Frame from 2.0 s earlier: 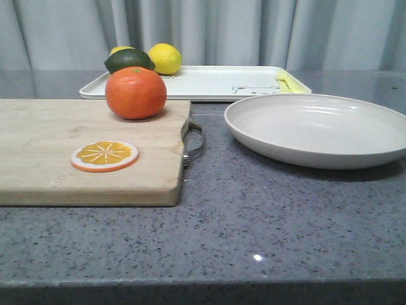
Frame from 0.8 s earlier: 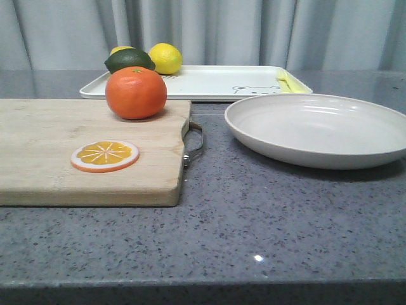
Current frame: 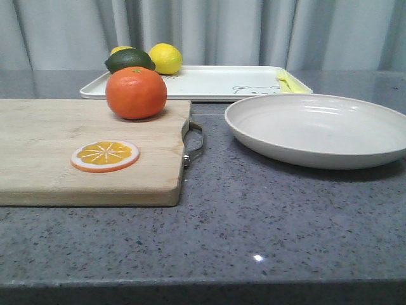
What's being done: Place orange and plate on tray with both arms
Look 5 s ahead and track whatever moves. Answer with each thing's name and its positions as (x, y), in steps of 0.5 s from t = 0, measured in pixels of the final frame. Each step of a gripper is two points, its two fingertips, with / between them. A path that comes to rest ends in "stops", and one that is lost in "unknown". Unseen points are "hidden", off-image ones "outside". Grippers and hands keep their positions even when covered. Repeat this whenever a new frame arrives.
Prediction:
whole orange: (136, 93) (136, 93) (136, 93) (136, 93) (136, 93) (136, 93) (136, 93) (136, 93) (210, 38) (291, 81) (297, 110)
robot's left gripper: outside outside outside outside outside (134, 49)/(171, 55) (138, 89)/(174, 97) (144, 100)/(171, 107) (213, 52)/(243, 52) (297, 85)/(332, 90) (302, 118)/(337, 127)

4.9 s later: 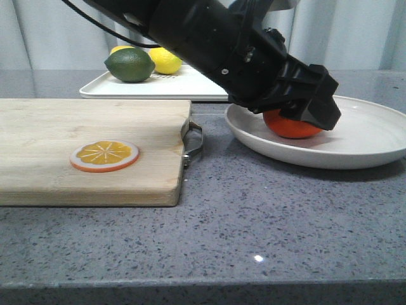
robot's left gripper: (301, 117)/(336, 125) (300, 117)/(344, 131) (295, 31)/(344, 38) outside outside outside stops
robot's right gripper: outside outside outside outside outside outside outside (401, 101)/outside (384, 132)/outside (384, 133)/outside (393, 142)/(405, 148)

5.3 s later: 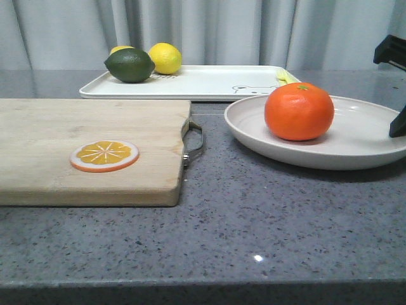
whole orange: (299, 111) (280, 42) (260, 8) (238, 30) (216, 51) (203, 64) (203, 66) (203, 68) (206, 68) stops
round white plate: (319, 132) (301, 59) (280, 23) (254, 43) (229, 62) (214, 74) (214, 76) (214, 78) (217, 78) stops
robot's right gripper: (393, 141)/(398, 143) (378, 96)/(381, 97) (330, 16)/(333, 18) (267, 43)/(269, 44) (255, 73)/(257, 74) (256, 79)/(258, 80) (256, 79)/(258, 81) (256, 82)/(258, 83) (253, 81)/(263, 85) (256, 42)/(277, 53) outside

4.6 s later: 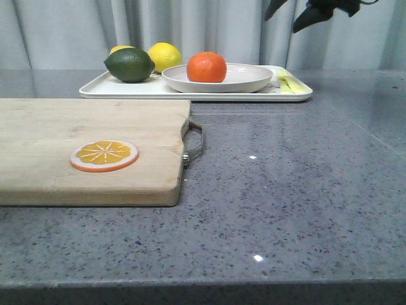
robot's right gripper: (262, 26)/(284, 38) outside outside outside outside stops

